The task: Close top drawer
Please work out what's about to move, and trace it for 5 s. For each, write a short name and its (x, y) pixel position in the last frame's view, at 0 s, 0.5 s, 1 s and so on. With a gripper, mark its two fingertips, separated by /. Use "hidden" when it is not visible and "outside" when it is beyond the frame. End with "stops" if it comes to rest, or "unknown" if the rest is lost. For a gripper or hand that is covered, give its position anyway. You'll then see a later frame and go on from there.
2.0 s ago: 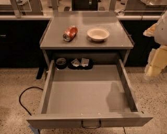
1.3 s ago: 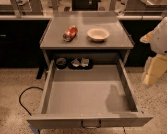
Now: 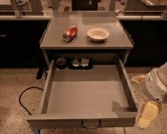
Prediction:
grey drawer with metal handle: (88, 91) (88, 91) (88, 91) (88, 91) (88, 91) (88, 89) (88, 88) (88, 85) (88, 80) stops
robot gripper with yellow fingers: (131, 80)/(139, 128) (132, 91)/(141, 133) (132, 112)/(144, 133) (121, 117)/(134, 133) (111, 122)/(124, 133) (106, 119)/(122, 133) (102, 116)/(120, 133) (100, 114)/(117, 133) (99, 105)/(115, 133) (100, 106)/(116, 133) (103, 105)/(118, 133)

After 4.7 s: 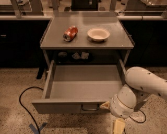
grey drawer with metal handle: (88, 80) (88, 80) (88, 77) (88, 73) (87, 69) (87, 63) (87, 62) (87, 61) (87, 59) (87, 57) (87, 57)
robot gripper with yellow fingers: (100, 107)/(116, 133) (104, 105)/(119, 133) (105, 100)/(119, 128) (105, 94)/(117, 120) (104, 88)/(115, 112) (104, 78)/(111, 101) (105, 76)/(110, 98) (105, 76)/(110, 97) (105, 73)/(110, 93) (105, 70)/(109, 89) (105, 72)/(109, 91)

